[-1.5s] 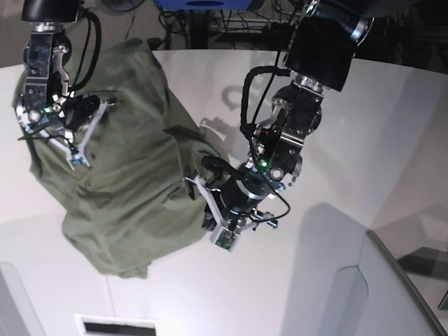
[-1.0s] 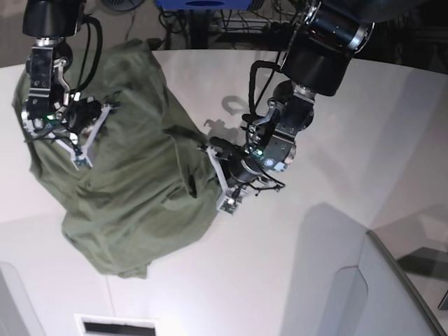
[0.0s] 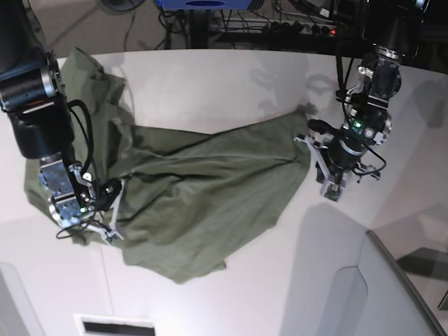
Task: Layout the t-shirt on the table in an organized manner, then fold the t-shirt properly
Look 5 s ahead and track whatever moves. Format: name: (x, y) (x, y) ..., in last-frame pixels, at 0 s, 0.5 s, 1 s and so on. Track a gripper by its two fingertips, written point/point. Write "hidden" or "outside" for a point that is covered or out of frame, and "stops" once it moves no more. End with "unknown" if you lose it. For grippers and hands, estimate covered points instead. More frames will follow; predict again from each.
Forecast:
robot's left gripper: (321, 182)/(321, 182) (287, 196)/(287, 195) (280, 177)/(280, 177) (312, 201)/(312, 201) (357, 159)/(328, 157) (338, 131)/(311, 130) (303, 118)/(275, 114) (300, 100)/(273, 99) (324, 119)/(295, 125) (291, 126)/(270, 129) (296, 159)/(295, 158)
robot's right gripper: (112, 199)/(112, 199) (70, 148)/(70, 148) (59, 152)/(59, 152) (31, 158)/(16, 157) (25, 129)/(9, 119) (31, 126)/(17, 115) (34, 119)/(26, 113) (45, 118)/(45, 118) (45, 118)/(45, 118) (45, 118)/(45, 118) (25, 132)/(25, 132)

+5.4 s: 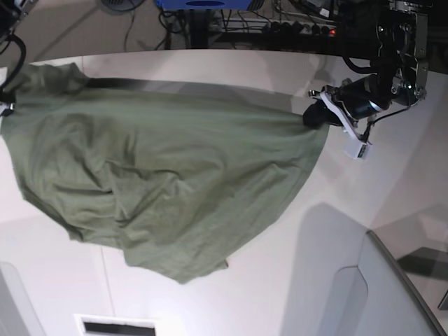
green t-shirt: (154, 168) (150, 260) (133, 326) (178, 234) (183, 224) (175, 308) (168, 298) (188, 269) (200, 261) (186, 272) (171, 284)
robot's left gripper: (308, 124)/(307, 124) (281, 327)/(280, 327) outside (331, 210)/(331, 209) (336, 208)/(335, 208) outside outside (341, 328)/(340, 328) (350, 331)/(350, 330) outside outside
robot's right gripper: (15, 115)/(15, 115) (17, 319)/(16, 319) outside (36, 201)/(36, 201) (39, 196)/(38, 196) outside outside (26, 265)/(25, 265) (5, 306)/(5, 306) outside outside

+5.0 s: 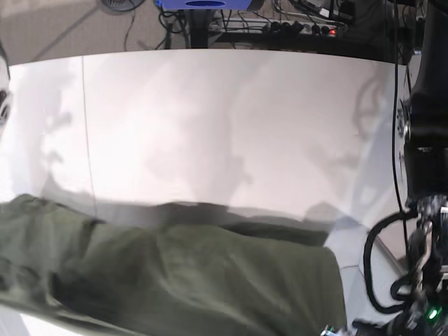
green t-shirt: (171, 284) (177, 303) (167, 320) (165, 316) (165, 318) (167, 322) (160, 318) (155, 279) (165, 234) (169, 218) (168, 211)
robot's left gripper: outside outside outside outside outside outside outside (337, 301)/(336, 300) (329, 198)/(328, 197) (328, 167)/(327, 166) (338, 175)/(322, 162)
robot's right gripper: outside outside outside outside outside outside outside (8, 280)/(7, 280) (29, 191)/(28, 192) (49, 160)/(48, 160) (43, 177)/(6, 178)

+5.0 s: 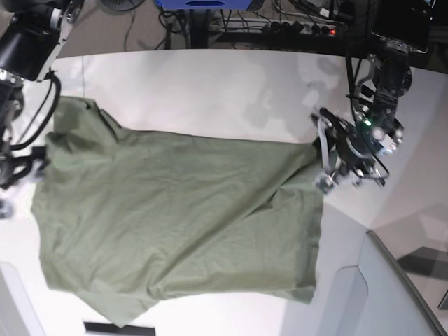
green t-shirt: (168, 211) (168, 211) (168, 211) (168, 205) (168, 199) (168, 195) stops
robot's left gripper: (338, 175)/(322, 162) (357, 193)/(357, 193) (382, 178)/(381, 177) (381, 174)/(381, 174) (326, 157)/(325, 157) (317, 148)/(317, 147) (325, 161)/(325, 161) (382, 149)/(362, 151) (376, 136)/(354, 138) (369, 128)/(348, 131) (349, 105)/(328, 107)
robot's right gripper: (43, 177)/(6, 178) (72, 125)/(71, 125) (88, 126)/(88, 126) (76, 91)/(75, 91) (53, 124)/(53, 124) (51, 151)/(51, 151) (28, 161)/(27, 161) (40, 111)/(10, 97) (53, 103)/(32, 93) (54, 98)/(52, 97) (54, 95)/(54, 95)

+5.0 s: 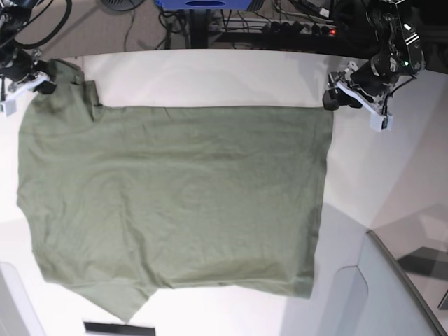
green t-shirt: (168, 192) (168, 192) (168, 184) (169, 176) (169, 168) (169, 183) (171, 192) stops
robot's left gripper: (349, 105)/(328, 107) (326, 118)/(306, 121) (321, 118)/(320, 118) (325, 93)/(324, 93) (327, 103)/(326, 103) (321, 123)/(320, 123) (323, 138)/(322, 138) (312, 145)/(311, 145) (316, 149)/(315, 149) (318, 148)/(317, 149) (358, 170)/(326, 177)
robot's right gripper: (54, 95)/(54, 95) (54, 94)/(53, 94) (49, 96)/(49, 96) (34, 77)/(34, 77) (29, 99)/(28, 99) (27, 133)/(26, 133) (34, 158)/(34, 157) (44, 169)/(43, 169) (45, 179)/(45, 179) (51, 189)/(50, 189) (19, 208)/outside

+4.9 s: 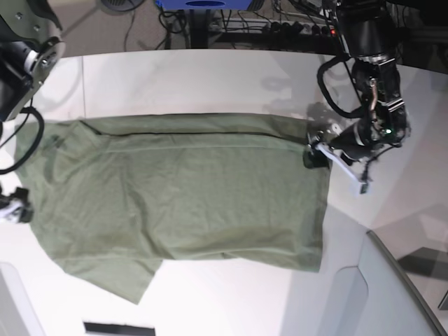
green t-shirt: (171, 194) (171, 194) (171, 194) (171, 194) (171, 194) (171, 191) (171, 182) (170, 173) stops
robot's left gripper: (341, 162)/(309, 164) (374, 125)/(345, 130) (367, 108)/(338, 111) (341, 108)/(314, 111) (333, 128)/(311, 133) (326, 135)/(325, 135) (330, 104)/(329, 104) (329, 99)/(328, 99) (370, 99)/(339, 106) (313, 119)/(313, 119) (308, 126)/(308, 126)
robot's right gripper: (33, 221)/(13, 214) (39, 138)/(23, 124) (33, 144)/(26, 128) (35, 138)/(34, 138) (35, 138)/(34, 138) (38, 140)/(38, 139) (25, 127)/(25, 126) (27, 117)/(26, 117) (22, 128)/(8, 112) (4, 122)/(2, 120) (12, 124)/(12, 124)

